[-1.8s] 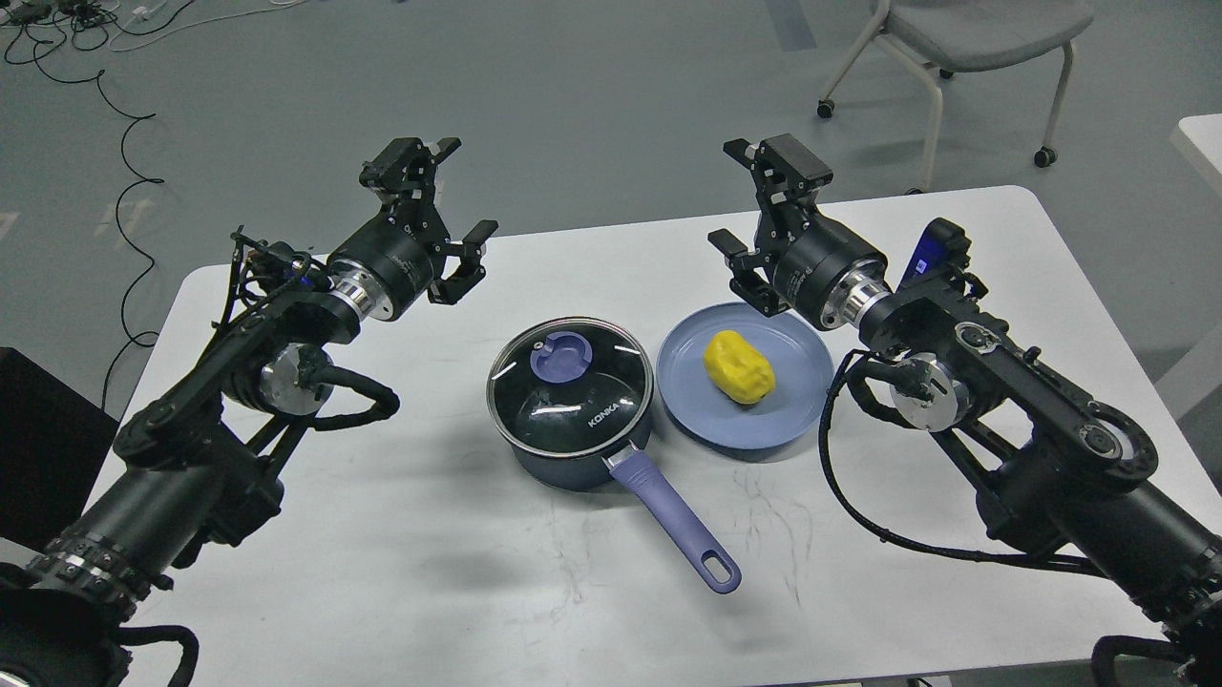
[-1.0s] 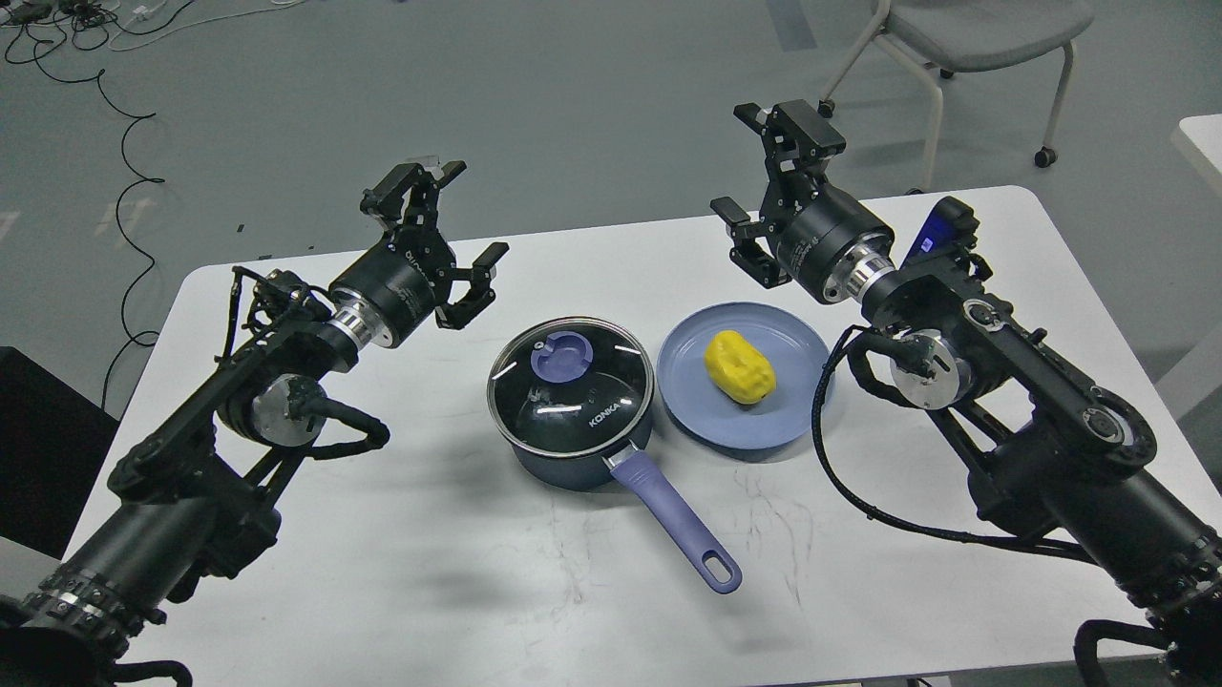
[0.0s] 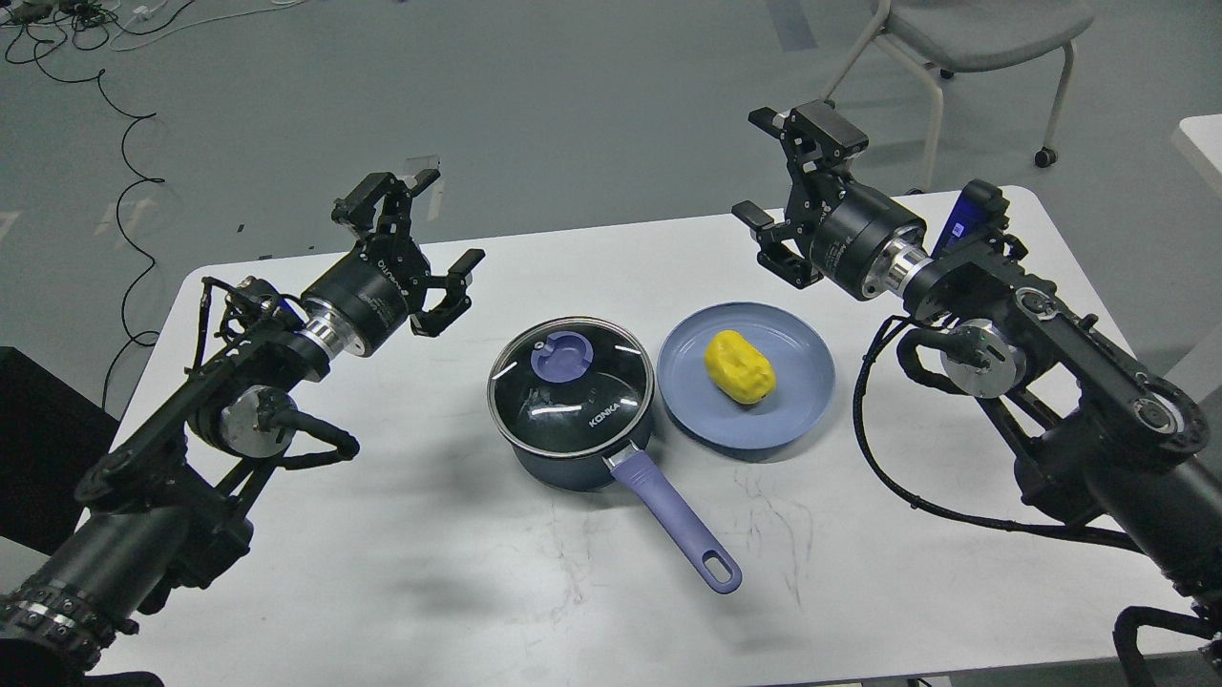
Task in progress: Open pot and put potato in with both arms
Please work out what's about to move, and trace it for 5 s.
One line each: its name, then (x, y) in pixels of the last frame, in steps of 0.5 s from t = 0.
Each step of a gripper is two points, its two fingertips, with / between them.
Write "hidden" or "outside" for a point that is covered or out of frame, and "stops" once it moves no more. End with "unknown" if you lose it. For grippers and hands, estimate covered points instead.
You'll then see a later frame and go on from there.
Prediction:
robot's left gripper: (433, 168)/(478, 240) (421, 117)/(434, 176) (538, 242)/(490, 222) (621, 354)/(575, 289) (608, 383)/(564, 322) (616, 384)/(571, 326) (617, 385)/(575, 330) (617, 399)/(581, 349) (610, 400)/(573, 350) (598, 402)/(560, 354) (594, 378)/(570, 348)
robot's right gripper: (750, 112)/(732, 199) (796, 107)/(774, 193) (827, 131)/(802, 214) (836, 135)/(810, 217) (840, 134)/(813, 216) (843, 137)/(815, 218) stops

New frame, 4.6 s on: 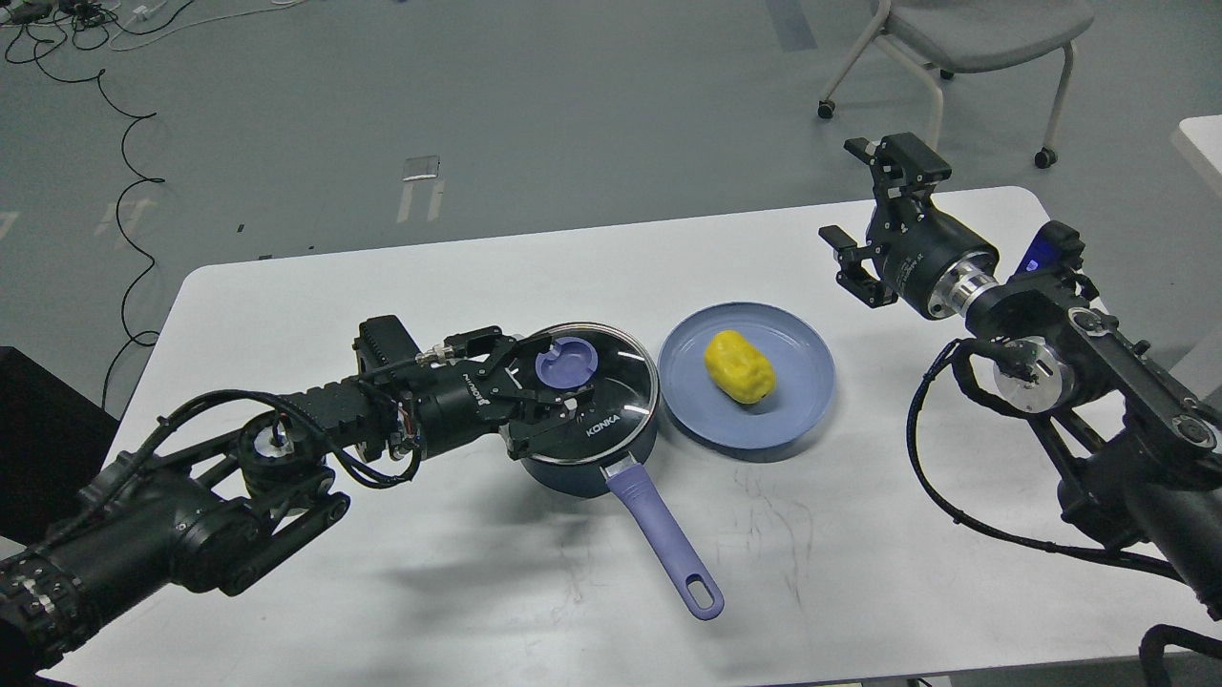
glass lid with blue knob: (578, 393) (576, 384) (562, 356) (471, 309) (364, 402) (376, 446) (386, 448) stops
robot's left gripper: (597, 399)/(560, 352) (593, 372)/(573, 347) (591, 353)/(570, 329) (487, 302)/(463, 281) (376, 395)/(351, 378) (394, 436)/(368, 418) (404, 440)/(375, 421) (409, 442)/(354, 410) (320, 177)/(275, 199) (237, 7)/(277, 92) (247, 55)/(283, 134)
robot's right gripper: (847, 140)/(820, 221) (849, 142)/(822, 222) (850, 144)/(824, 224) (848, 138)/(822, 218) (848, 144)/(823, 224) (847, 145)/(823, 225) (847, 146)/(823, 226) (847, 147)/(824, 227) (802, 155)/(804, 229) (729, 285)/(793, 278) (721, 348)/(784, 328)

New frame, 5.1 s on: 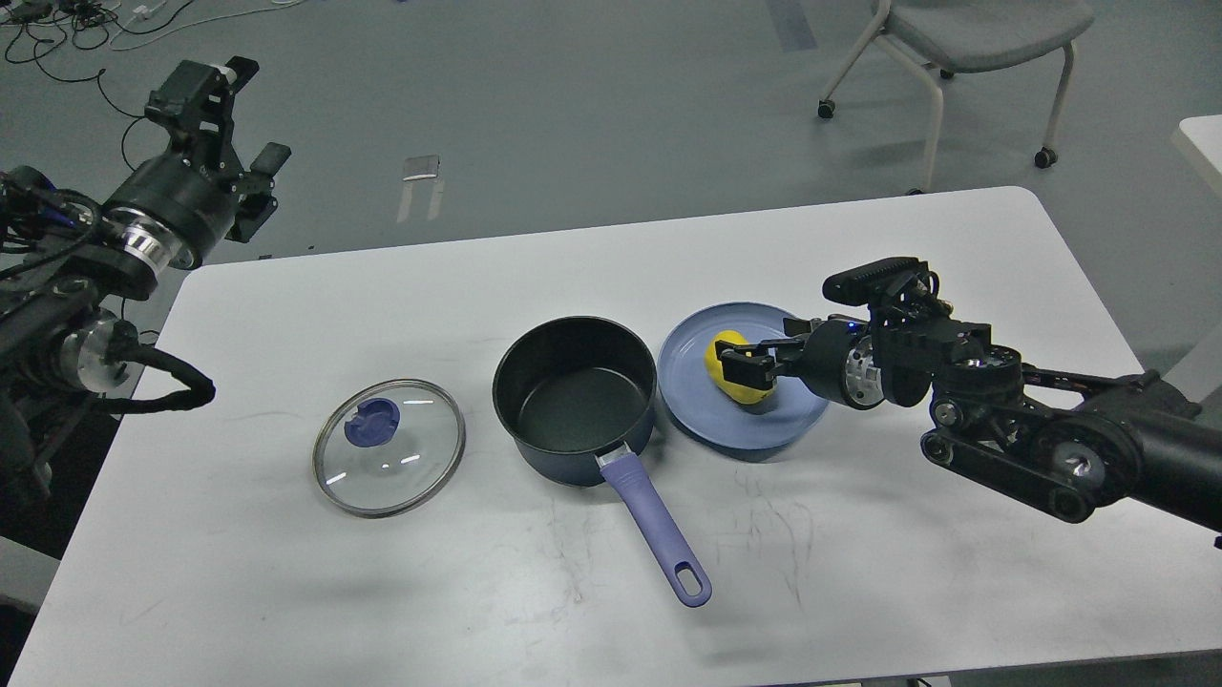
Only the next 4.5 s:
yellow potato: (739, 366) (739, 366) (739, 366) (735, 348) (729, 322) (709, 289) (583, 346) (575, 410) (588, 409) (603, 414)
robot's left gripper: (248, 60)/(283, 139) (242, 68)/(277, 145) (230, 81)/(264, 157) (232, 89)/(265, 164) (232, 89)/(265, 164) (228, 93)/(261, 168) (221, 91)/(254, 166) (219, 91)/(252, 166) outside/(303, 72) unknown
robot's right gripper: (716, 353)/(779, 333) (712, 372)/(764, 352) (708, 375)/(761, 354) (707, 377)/(758, 355) (719, 373)/(747, 360) (700, 302)/(725, 290) (537, 348)/(570, 329) (519, 375)/(587, 345) (589, 96)/(626, 170) unknown

